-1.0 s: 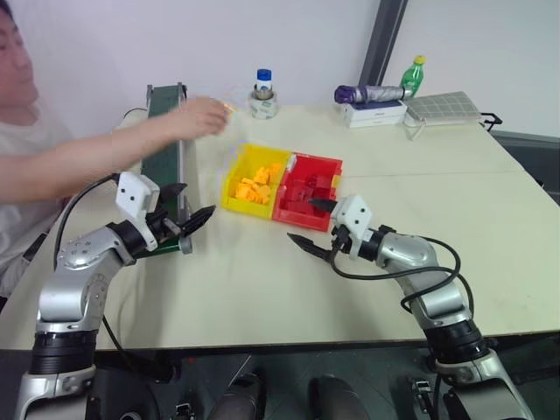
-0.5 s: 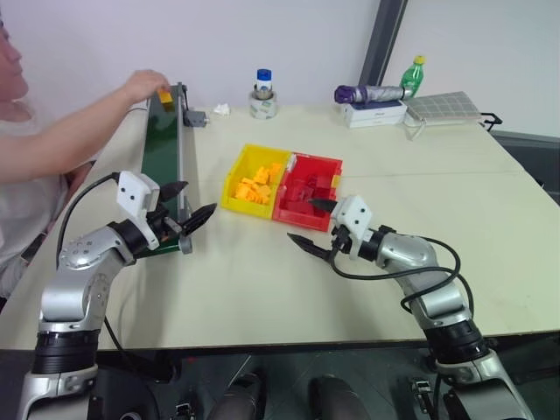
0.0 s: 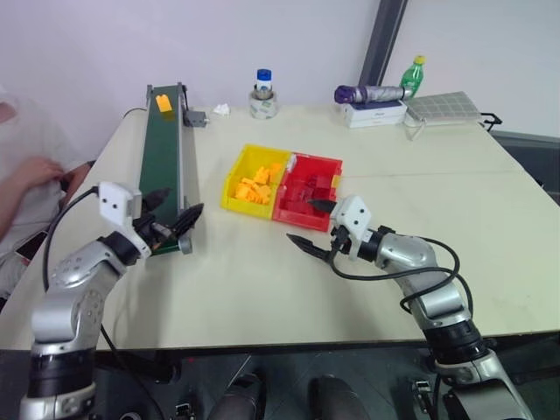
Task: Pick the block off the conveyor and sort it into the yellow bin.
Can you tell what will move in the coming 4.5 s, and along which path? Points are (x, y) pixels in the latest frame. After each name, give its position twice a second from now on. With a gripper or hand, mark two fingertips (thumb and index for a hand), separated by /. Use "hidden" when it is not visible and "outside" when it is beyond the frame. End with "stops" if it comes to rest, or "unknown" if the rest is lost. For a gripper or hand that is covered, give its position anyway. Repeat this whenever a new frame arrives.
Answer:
yellow toy block: (164, 103) (167, 112) (164, 123) (163, 135) (163, 147) (162, 162) (162, 174) (185, 170) (233, 167) (255, 186)
left gripper: (172, 188)/(204, 204) (136, 205)/(178, 210) (136, 210)/(183, 208) (135, 207)/(181, 208) (127, 197)/(172, 196) (130, 184)/(172, 184) (143, 177)/(174, 176) (172, 170)/(192, 168) (218, 157)/(245, 156) (237, 160)/(275, 159)
hand on the left: (58, 166)/(65, 173) (51, 153)/(64, 153) (35, 171)/(58, 172) (45, 185)/(61, 183) stops
hand on the right: (64, 178)/(73, 170) (72, 168)/(79, 161) (66, 175)/(75, 167) (61, 179)/(72, 171) stops

